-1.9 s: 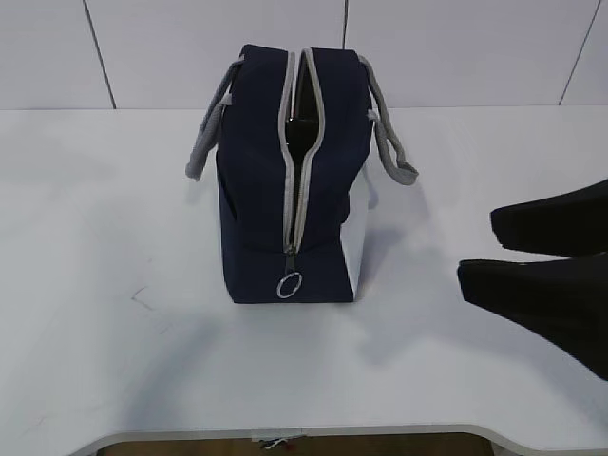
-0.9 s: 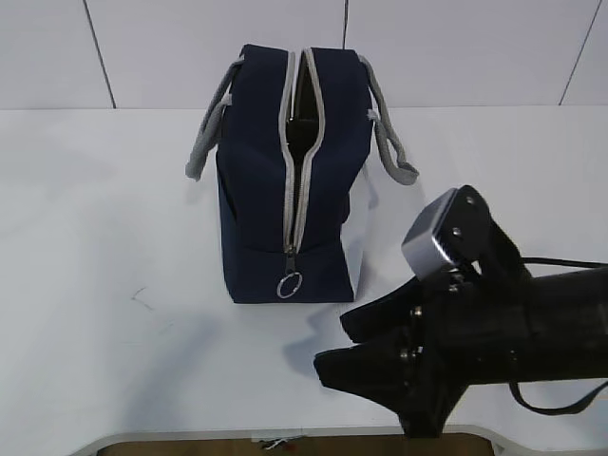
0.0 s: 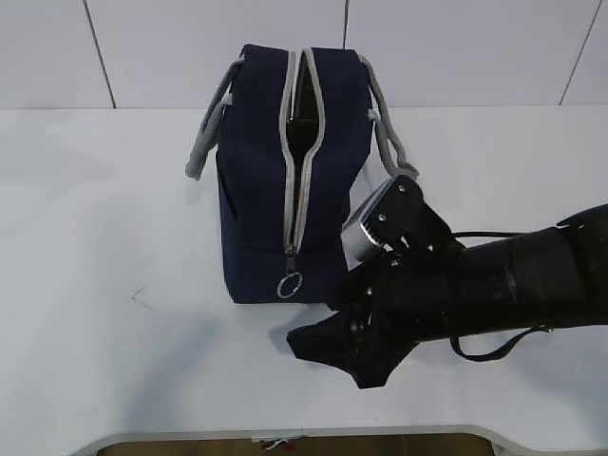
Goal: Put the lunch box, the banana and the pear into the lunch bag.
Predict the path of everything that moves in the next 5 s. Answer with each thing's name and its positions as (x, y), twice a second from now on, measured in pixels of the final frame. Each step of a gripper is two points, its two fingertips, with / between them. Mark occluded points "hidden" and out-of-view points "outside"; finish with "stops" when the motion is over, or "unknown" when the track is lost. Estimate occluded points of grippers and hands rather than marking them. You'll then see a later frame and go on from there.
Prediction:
robot's right gripper: (295, 348)/(322, 306) (295, 346)/(319, 301) (286, 328)/(310, 286) (274, 308)/(299, 267) (260, 326)/(283, 285) (261, 326)/(284, 285) (261, 326)/(284, 285) (264, 321)/(281, 290) (271, 319)/(288, 290) (276, 313)/(286, 295) (281, 311)/(292, 295)

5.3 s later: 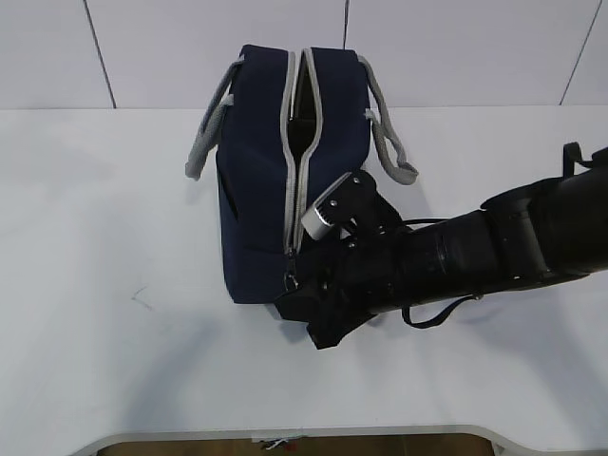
navy lunch bag: (293, 173) (293, 173) (293, 173) (293, 173) (293, 173) (293, 173) (293, 171) (292, 168) (290, 166) (288, 166) (285, 162)
robot's left gripper: outside outside outside outside outside outside (2, 28)/(26, 21) (13, 177)/(36, 176) (45, 181)/(65, 185) (149, 207)/(168, 214) (203, 195)/(231, 205)
robot's right gripper: (281, 310)/(293, 296) (287, 306)/(294, 299) (291, 303)/(291, 302) (288, 270)/(289, 270) (296, 268)/(297, 268) (301, 267)/(302, 267) (313, 236)/(314, 235) (313, 176)/(314, 176) (306, 123)/(307, 122) (302, 120)/(303, 120) (290, 96)/(291, 96)

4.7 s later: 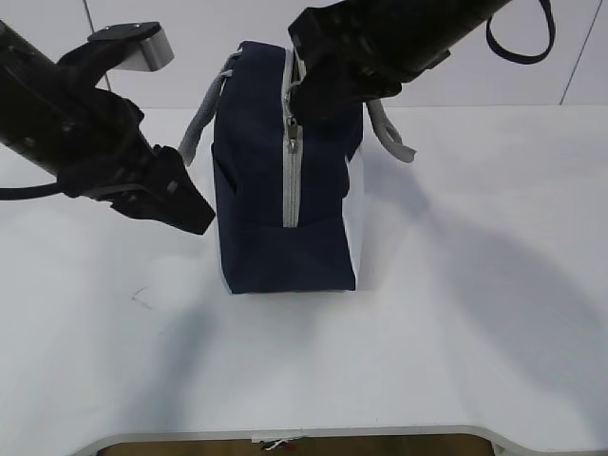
navy lunch bag: (288, 165) (283, 160) (281, 160) (277, 165) (273, 170) (266, 177) (258, 185) (257, 186) (252, 176) (249, 181) (249, 187)
robot's left gripper: (184, 209)/(209, 219) (217, 191)/(245, 199) (239, 190)/(242, 191) (229, 193)/(229, 193) (214, 200)/(215, 200) (205, 208)/(205, 208) (191, 218)/(191, 219) (186, 214)/(186, 215) (187, 194)/(188, 194) (177, 193)/(177, 194) (182, 218)/(182, 219)
robot's right gripper: (300, 112)/(301, 112) (283, 85)/(284, 85) (281, 76)/(282, 76) (288, 59)/(289, 59) (290, 40)/(291, 40) (300, 13)/(301, 13) (299, 25)/(300, 24) (307, 31)/(308, 30) (305, 36)/(306, 36) (293, 21)/(294, 21) (286, 28)/(287, 28)

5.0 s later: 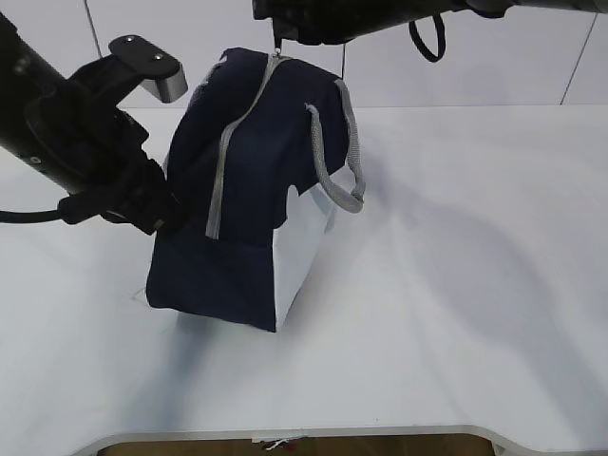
navy lunch bag: (249, 187) (253, 189) (254, 190) (253, 189) (246, 197) (237, 204) (236, 207) (232, 209) (221, 213) (204, 216) (192, 216)
robot's left gripper: (182, 217)/(182, 218) (182, 222)/(183, 222) (182, 222)/(183, 222) (181, 223)/(182, 224) (177, 233)/(178, 233) (152, 145)/(185, 158) (189, 102)/(223, 111) (211, 115)/(216, 116) (205, 133)/(205, 133) (183, 121)/(183, 121) (173, 113)/(173, 113)
robot's right gripper: (286, 28)/(287, 28) (320, 33)/(321, 33) (317, 41)/(318, 41) (319, 48)/(320, 48) (306, 54)/(307, 55) (289, 66)/(290, 67) (286, 76)/(287, 76) (285, 78)/(286, 78) (283, 72)/(284, 72) (287, 62)/(288, 62) (312, 75)/(313, 75)

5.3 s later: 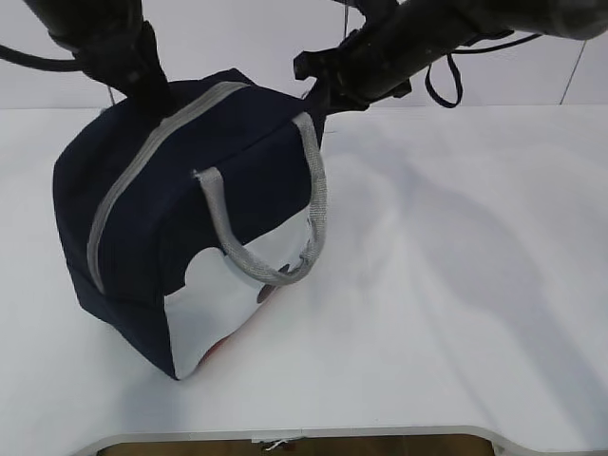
navy lunch bag: (185, 216) (178, 217) (179, 217) (177, 217) (173, 219) stops
robot's left gripper: (161, 102)/(161, 102) (161, 101)/(161, 101) (162, 103)/(162, 103) (163, 101)/(167, 105) (144, 88)/(168, 108) (99, 59)/(139, 67) outside/(38, 38) outside outside stops
robot's right gripper: (314, 111)/(314, 111) (312, 144)/(313, 144) (310, 138)/(311, 138) (291, 119)/(321, 122) (321, 63)/(358, 61) outside outside outside outside stops

